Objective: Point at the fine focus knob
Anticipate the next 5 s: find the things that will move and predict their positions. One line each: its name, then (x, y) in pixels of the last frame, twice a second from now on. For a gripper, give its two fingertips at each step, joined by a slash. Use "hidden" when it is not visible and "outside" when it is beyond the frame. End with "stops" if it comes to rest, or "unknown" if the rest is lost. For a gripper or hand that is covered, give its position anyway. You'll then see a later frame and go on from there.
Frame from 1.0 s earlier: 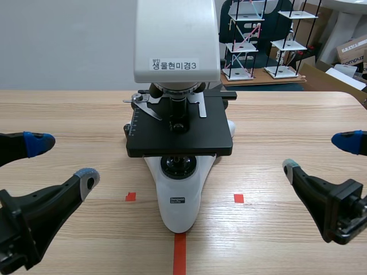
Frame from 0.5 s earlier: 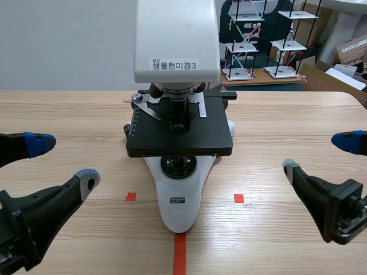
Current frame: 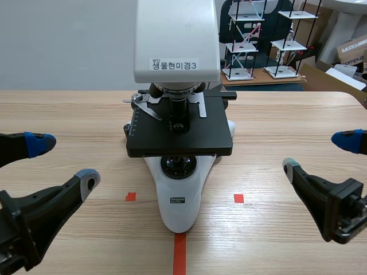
robot's left gripper: (53, 148)/(88, 176) (53, 148)/(88, 176) (53, 148)/(88, 176) (53, 148)/(88, 176) (53, 148)/(88, 176) (53, 148)/(88, 176) (53, 148)/(88, 176) (54, 134)/(89, 162) stops
robot's right gripper: (293, 162)/(337, 136) (293, 162)/(337, 136) (293, 162)/(337, 136) (323, 144)/(323, 144) (340, 137)/(340, 137) (320, 127)/(320, 127) (288, 93)/(288, 93) (274, 104)/(274, 104) stops

